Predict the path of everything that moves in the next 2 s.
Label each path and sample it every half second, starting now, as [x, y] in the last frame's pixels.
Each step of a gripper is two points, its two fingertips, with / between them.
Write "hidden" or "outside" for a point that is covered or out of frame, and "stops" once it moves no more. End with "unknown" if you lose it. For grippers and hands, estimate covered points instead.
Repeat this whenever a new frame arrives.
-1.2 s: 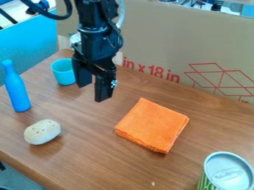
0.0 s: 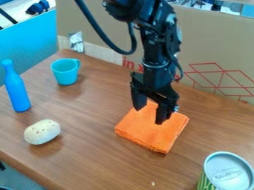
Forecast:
folded orange cloth: [152, 125] [149, 128] [137, 126] [113, 117] [89, 108]
black robot gripper: [139, 109]/[160, 123] [138, 120]/[159, 135] [128, 123]/[149, 138] [105, 114]/[123, 127] [81, 105]/[98, 116]

